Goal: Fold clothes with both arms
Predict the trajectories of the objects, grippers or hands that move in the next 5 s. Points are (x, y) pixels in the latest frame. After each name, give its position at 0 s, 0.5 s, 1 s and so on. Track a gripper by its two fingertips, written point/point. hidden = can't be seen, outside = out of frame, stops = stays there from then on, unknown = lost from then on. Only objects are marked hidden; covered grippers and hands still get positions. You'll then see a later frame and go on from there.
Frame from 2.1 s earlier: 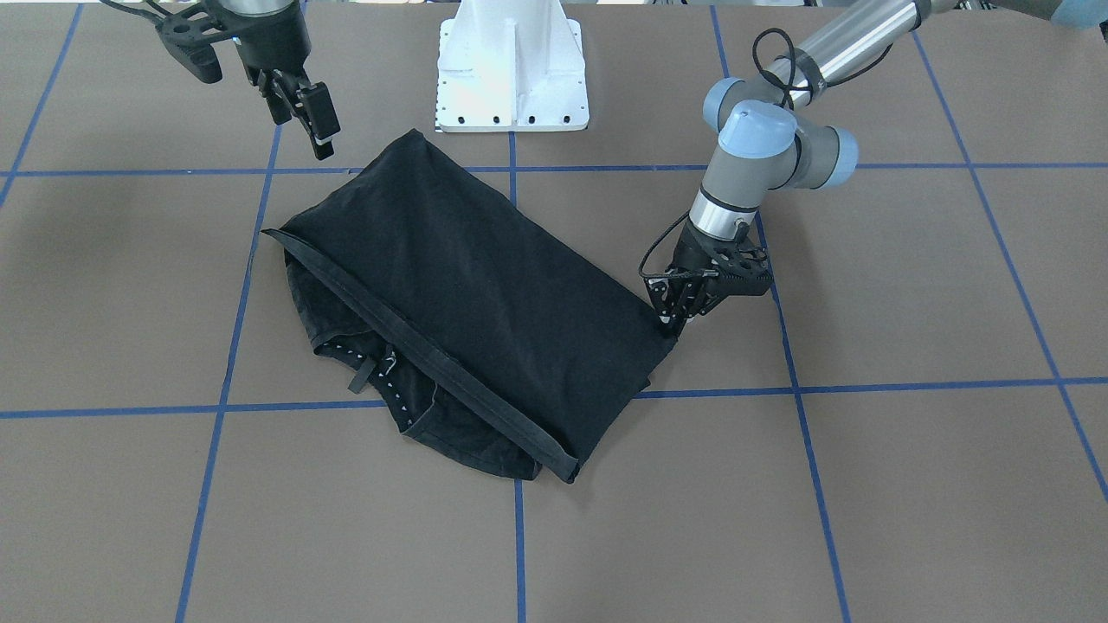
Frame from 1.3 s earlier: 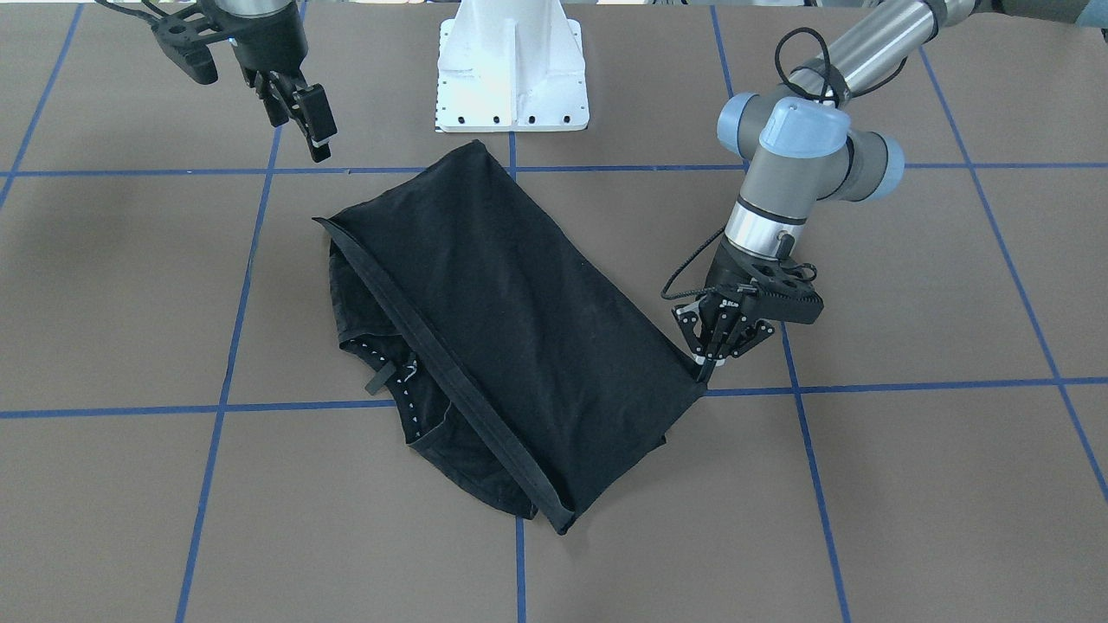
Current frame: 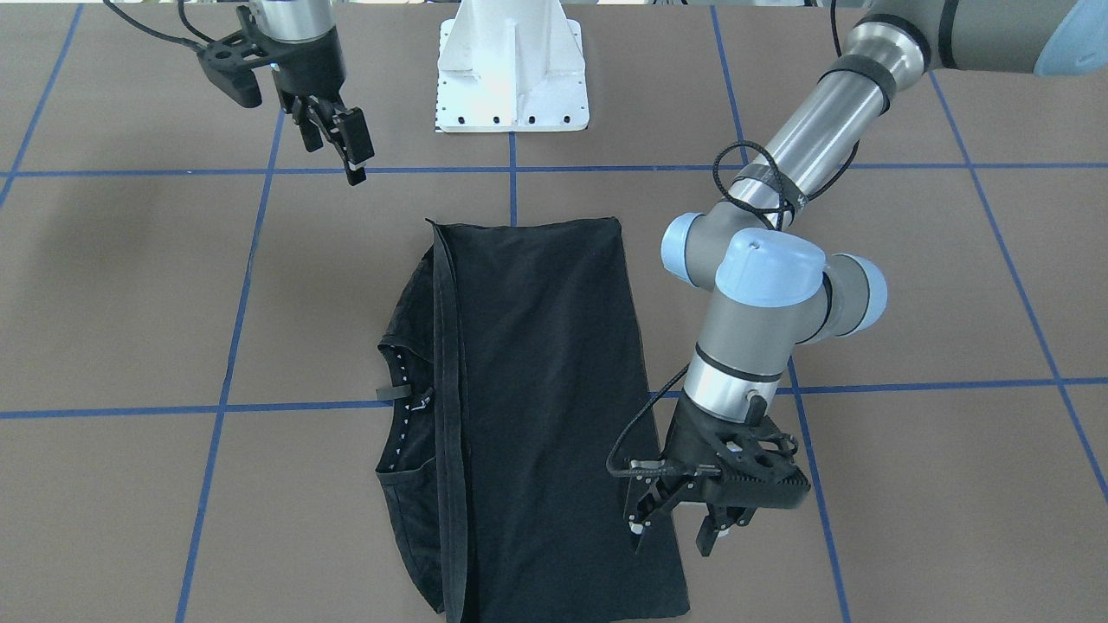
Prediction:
black T-shirt: (530, 424) (530, 424) (530, 424) (530, 424) (530, 424) (530, 424) (530, 424) (525, 418) (502, 384) (485, 360) (483, 357)
robot's left gripper: (691, 556)/(641, 554) (757, 462)/(687, 451) (780, 432)/(713, 420) (781, 429)/(715, 419) (778, 428)/(712, 418) (775, 427)/(710, 417) (774, 426)/(710, 418) (767, 412)/(704, 402) (663, 287)/(614, 274) (606, 215)/(567, 211) (581, 182)/(555, 181)
robot's right gripper: (355, 182)/(316, 152) (431, 217)/(396, 193) (453, 253)/(419, 230) (455, 276)/(420, 253) (452, 276)/(419, 254) (447, 274)/(421, 256) (436, 268)/(433, 265) (421, 253)/(419, 252) (402, 213)/(401, 212) (390, 190)/(389, 189) (391, 188)/(390, 187)

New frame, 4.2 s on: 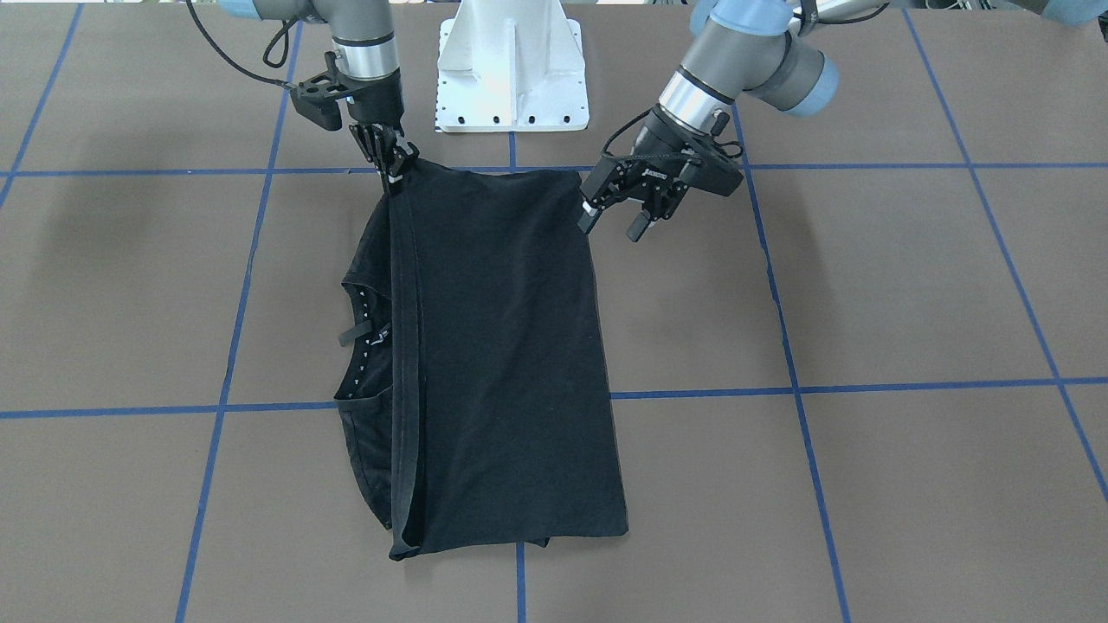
black T-shirt: (487, 362) (484, 359) (482, 356) (480, 353) (479, 352) (478, 352) (476, 348) (469, 333) (460, 307) (450, 282) (444, 295)
robot's left gripper: (629, 242)/(584, 233) (590, 196)/(559, 194) (580, 171)/(554, 170) (579, 161)/(552, 161) (576, 161)/(551, 162) (575, 165)/(552, 166) (562, 166)/(562, 166) (569, 157)/(569, 157) (569, 145)/(569, 145) (558, 101)/(558, 101) (559, 133)/(559, 133)
robot's right gripper: (395, 197)/(393, 196) (390, 189)/(389, 188) (392, 187)/(390, 186) (392, 186)/(390, 185) (391, 186)/(389, 185) (389, 185)/(387, 185) (386, 185)/(384, 184) (376, 181)/(375, 180) (376, 163)/(375, 162) (360, 120)/(358, 120) (322, 138)/(321, 137)

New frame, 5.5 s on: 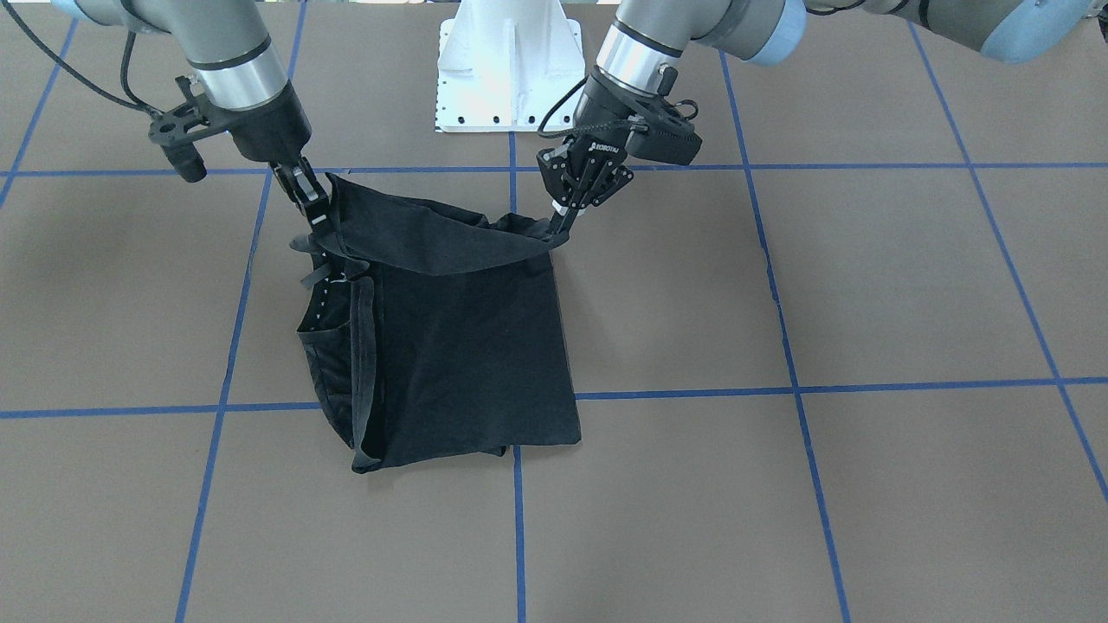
black T-shirt: (440, 327) (441, 347) (443, 367) (440, 377) stops
robot's left gripper: (557, 231)/(557, 231) (570, 299)/(570, 299) (587, 381)/(581, 382) (644, 430)/(583, 439) (659, 409)/(588, 406) (813, 370)/(734, 348) (1054, 345)/(963, 312) outside/(1073, 301) outside outside outside
robot's right gripper: (325, 232)/(324, 231) (318, 298)/(316, 296) (318, 403)/(313, 396) (343, 497)/(303, 450) (271, 488)/(224, 442) (46, 450)/outside outside outside outside outside outside

